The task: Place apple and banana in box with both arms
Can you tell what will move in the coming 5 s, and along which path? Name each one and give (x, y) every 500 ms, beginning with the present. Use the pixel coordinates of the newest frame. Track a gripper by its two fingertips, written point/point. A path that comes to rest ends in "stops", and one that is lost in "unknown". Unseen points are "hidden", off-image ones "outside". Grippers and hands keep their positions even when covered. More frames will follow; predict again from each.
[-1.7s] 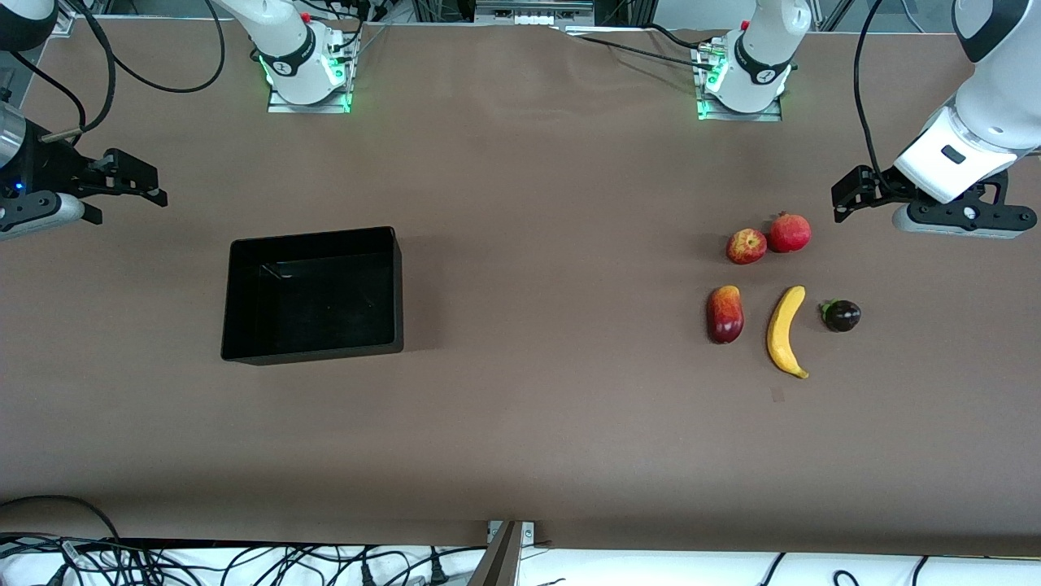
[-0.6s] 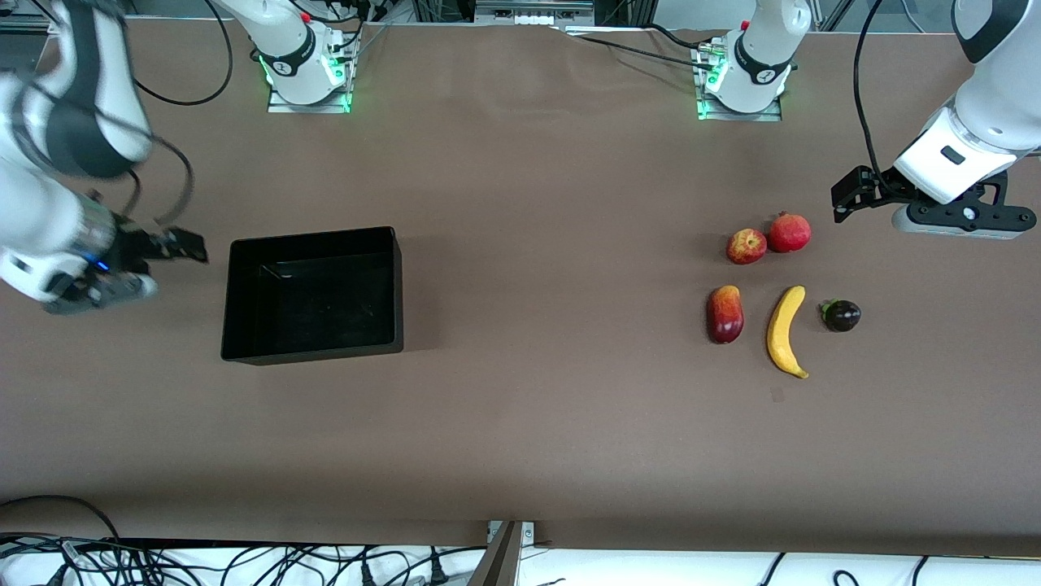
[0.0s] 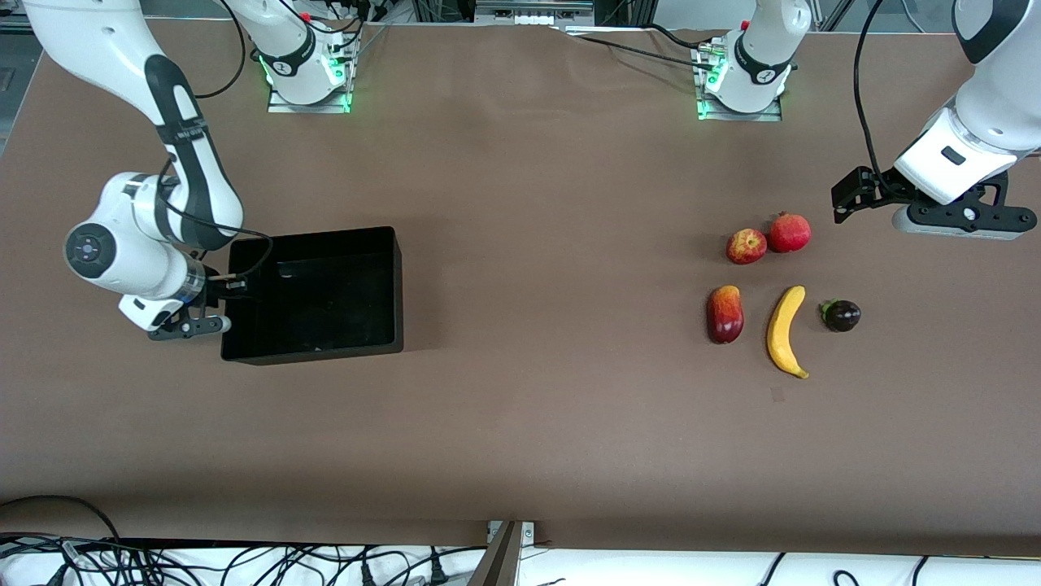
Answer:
black box: (312, 295) (396, 293) (479, 291) (563, 290) (610, 293) stops
red-yellow apple: (747, 246) (747, 246) (747, 246) (747, 246) (747, 246) (747, 246) (747, 246) hidden hidden hidden (715, 243)
robot's left gripper: (839, 218)/(903, 223) (839, 219)/(904, 223) (838, 220)/(903, 224) (838, 220)/(903, 225) (837, 217)/(902, 222) (808, 214)/(865, 219) (760, 233)/(807, 242) (736, 238)/(777, 251) (736, 247)/(765, 260) (743, 244)/(770, 258) (692, 244)/(724, 255)
robot's right gripper: (216, 302)/(257, 296) (239, 303)/(248, 301) (304, 315)/(306, 314) (471, 288)/(473, 288) (533, 284)/(535, 284) (512, 292)/(543, 294) (349, 277)/(404, 280) (213, 213)/(270, 214) (175, 199)/(233, 194) (160, 198)/(220, 195) (152, 195)/(212, 193)

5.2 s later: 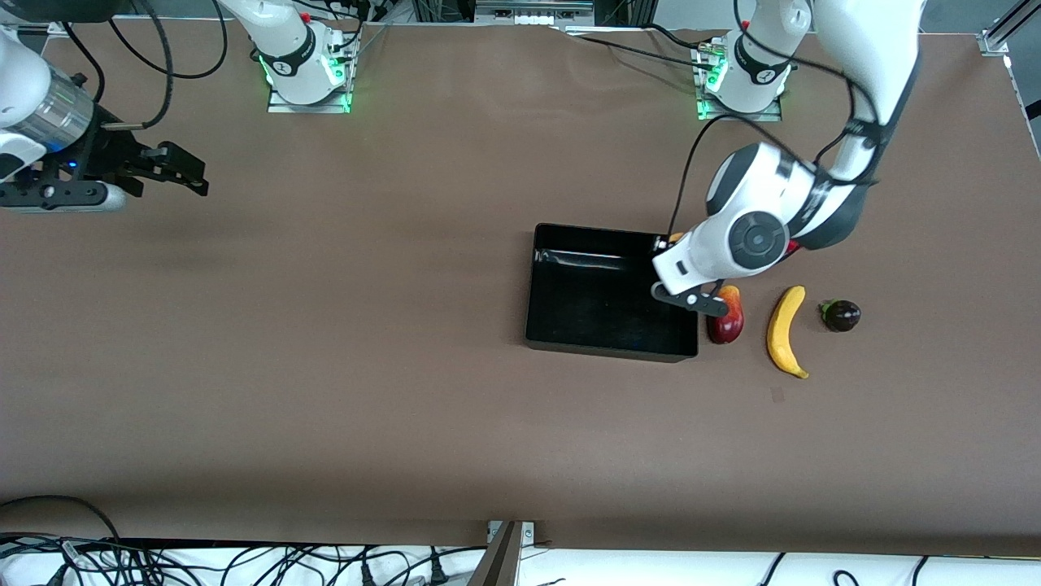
red-yellow apple: (682, 247) (657, 267) hidden (641, 272) (641, 272) (641, 272) (641, 272) (641, 272) hidden hidden hidden
yellow banana: (786, 332) (786, 332) (786, 332) (786, 332) (786, 332) (784, 334) (782, 335) (730, 319) (603, 302) (579, 298) (576, 298)
robot's left gripper: (662, 253)/(693, 262) (636, 273)/(664, 281) (622, 268)/(661, 280) (702, 276)/(750, 287) (761, 313)/(804, 332) (767, 321)/(795, 335) (771, 323)/(785, 330) (719, 287)/(734, 297) (585, 279)/(599, 287) (571, 284)/(584, 292) (576, 280)/(609, 298)
robot's right gripper: (145, 192)/(204, 191) (131, 193)/(191, 194) (130, 213)/(190, 214) stops

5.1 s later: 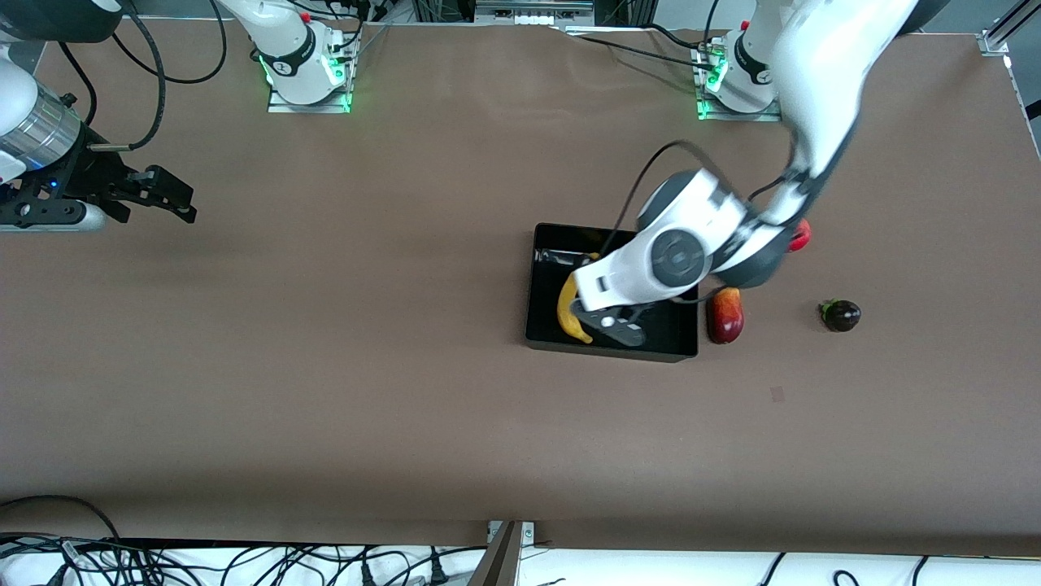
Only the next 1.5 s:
robot's left gripper: (586, 276)/(624, 296) (743, 249)/(802, 263) (821, 244)/(888, 248) (817, 222)/(881, 224)

